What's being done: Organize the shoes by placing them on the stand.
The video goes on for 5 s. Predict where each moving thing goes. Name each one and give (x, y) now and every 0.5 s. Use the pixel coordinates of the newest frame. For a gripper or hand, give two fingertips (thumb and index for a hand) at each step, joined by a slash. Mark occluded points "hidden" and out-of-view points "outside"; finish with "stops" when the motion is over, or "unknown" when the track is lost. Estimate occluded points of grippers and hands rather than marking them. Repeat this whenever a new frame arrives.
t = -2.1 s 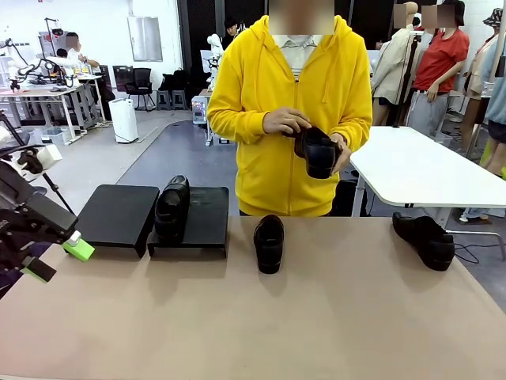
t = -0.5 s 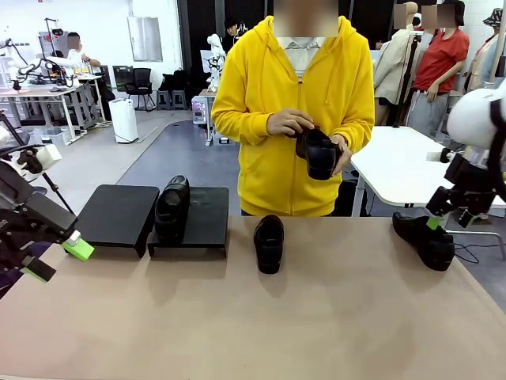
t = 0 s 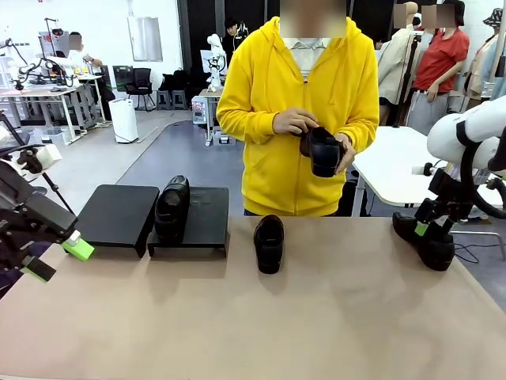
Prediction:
black leather shoe with strap: (424, 241) (424, 241) (423, 241) (423, 241) (422, 241) (428, 234) (466, 233) (497, 247) (496, 252) hidden hidden
black leather shoe with strap: (322, 151) (313, 149) (310, 148) (308, 146) (305, 145) (304, 146) (302, 146) (302, 150) (306, 173) (308, 214) (309, 248)
small brown shoe brush: (304, 130) (295, 128) (289, 125) (283, 121) (277, 117) (277, 119) (276, 122) (278, 123) (283, 125) (286, 128) (284, 140)
hand on the left: (317, 120)/(319, 127) (308, 119)/(309, 125) (299, 116)/(301, 123) (290, 112)/(293, 121) (281, 109)/(285, 120) (281, 112)/(284, 122) (280, 115)/(284, 125) (282, 116)/(285, 126) (286, 118)/(289, 128) (288, 120)/(291, 131) (286, 132)/(287, 143)
hand on the right: (337, 139)/(337, 172) (329, 135)/(330, 168) (326, 134)/(327, 167) (323, 132)/(325, 165) (320, 130)/(323, 164) (320, 132)/(321, 165) (318, 133)/(319, 166) (318, 136)/(319, 170) (320, 161)/(322, 193) (320, 206)/(325, 235) (320, 235)/(325, 260)
robot's right gripper: (444, 231)/(419, 232) (435, 235)/(411, 235) (429, 238)/(406, 238) (423, 242)/(408, 242) (419, 242)/(416, 242) (424, 240)/(423, 240) (468, 218)/(467, 218) outside (500, 251)/(498, 251) (436, 243)/(434, 242) outside

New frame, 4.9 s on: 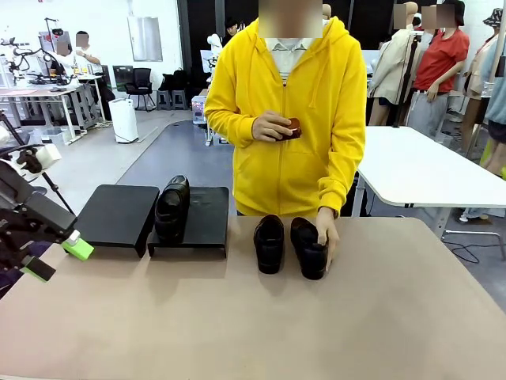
black leather shoe with strap: hidden (490, 277) (440, 292) (370, 295) (319, 297) (289, 305) (255, 309) (248, 308) (242, 311) stops
small brown shoe brush: (288, 130) (269, 182) hidden hidden hidden hidden hidden hidden hidden hidden hidden
hand on the left: (290, 122)/(292, 133) (270, 173)/(270, 184) (250, 214)/(240, 221) outside outside outside outside outside outside outside (244, 217)/(238, 226)
hand on the right: (321, 242)/(327, 269) (314, 208)/(315, 221) (311, 213)/(319, 221) outside outside outside outside outside outside outside (324, 216)/(329, 224)
robot's right gripper: outside outside (423, 283)/(420, 282) (299, 289)/(297, 289) (297, 289)/(295, 289) (276, 304)/(274, 304) (240, 316)/(238, 316) (233, 315)/(232, 316) (229, 317)/(217, 319) (256, 283)/(221, 284) (409, 246)/(368, 240)

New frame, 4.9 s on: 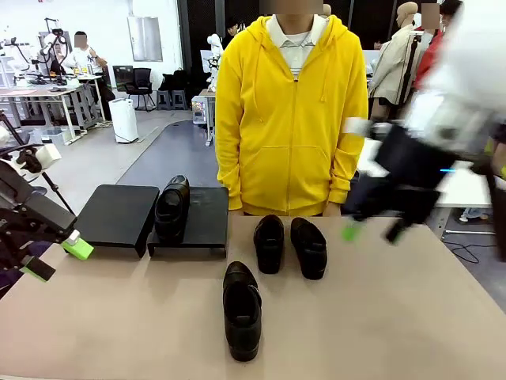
robot's left gripper: (87, 256)/(54, 274) (87, 256)/(54, 274) (87, 256)/(54, 274) (87, 256)/(54, 274) (120, 266)/(82, 284) (237, 297)/(192, 307) (239, 294)/(196, 299) (241, 300)/(201, 306) (239, 306)/(201, 312) (230, 313)/(212, 316) (225, 315)/(223, 315)
robot's right gripper: (373, 242)/(330, 238) (463, 269)/(434, 255) stops

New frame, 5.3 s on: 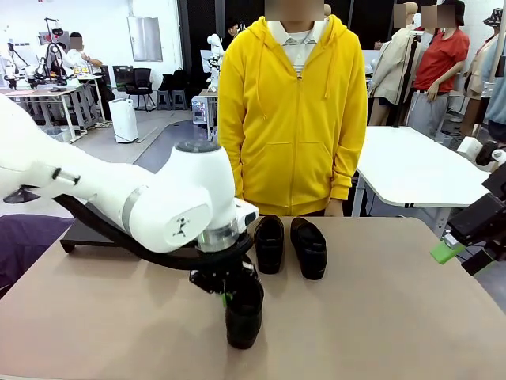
black leather shoe with strap: (244, 300) (219, 222) (192, 203) (195, 205) (206, 193) (217, 201) (212, 204) (211, 206) stops
robot's left gripper: (229, 303)/(228, 303) (202, 230)/(200, 230) (173, 213)/(171, 213) (176, 215)/(174, 215) (185, 181)/(184, 182) (204, 204)/(203, 204) (198, 204)/(197, 205) (196, 207)/(195, 207) (203, 207)/(194, 208) (210, 199)/(186, 203) (216, 178)/(184, 183)

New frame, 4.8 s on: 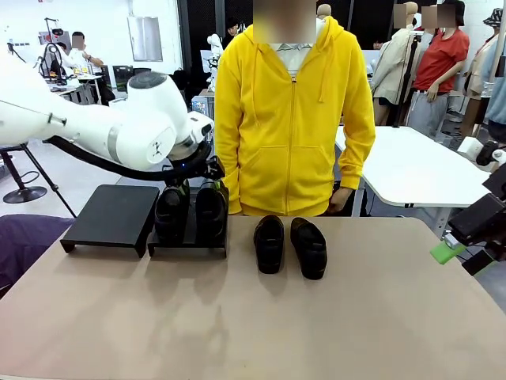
hand on the right: (329, 205)/(330, 212) (323, 215)/(330, 223) (325, 216)/(331, 224) (326, 217)/(332, 225) (326, 217)/(333, 225) outside outside outside outside (327, 217)/(333, 225) (327, 217)/(333, 225)
robot's left gripper: (217, 188)/(187, 192) (209, 173)/(174, 180) (89, 228)/(46, 242) (46, 245)/(12, 267) (43, 241)/(5, 262) stops
robot's right gripper: (466, 271)/(435, 257) (466, 271)/(435, 258) (466, 271)/(435, 258) (466, 271)/(435, 258) (466, 271)/(435, 257) (466, 271)/(435, 257) (361, 245)/(321, 236) (304, 234)/(268, 230) (304, 233)/(269, 229) (303, 229)/(270, 224) (299, 236)/(268, 230)

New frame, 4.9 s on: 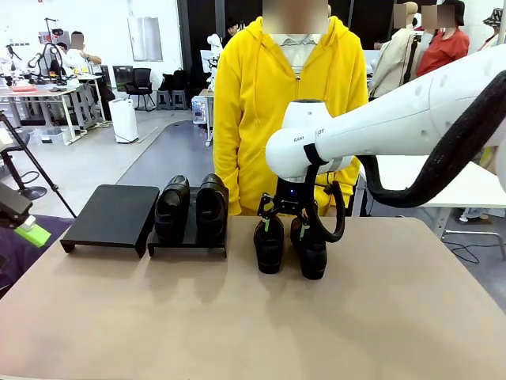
black leather shoe with strap: (269, 244) (269, 244) (269, 244) (269, 244) (268, 244) (265, 241) (264, 214) (272, 246) (276, 268) (244, 298) (207, 329)
robot's right gripper: (299, 235)/(268, 229) (298, 244)/(267, 239) (294, 245)/(268, 241) (285, 246)/(273, 245) (281, 246)/(280, 246) (277, 242)/(276, 242) (281, 216)/(280, 216) (287, 260)/(285, 260) (294, 285)/(292, 284) (277, 306)/(275, 305) (219, 346)/(217, 345)

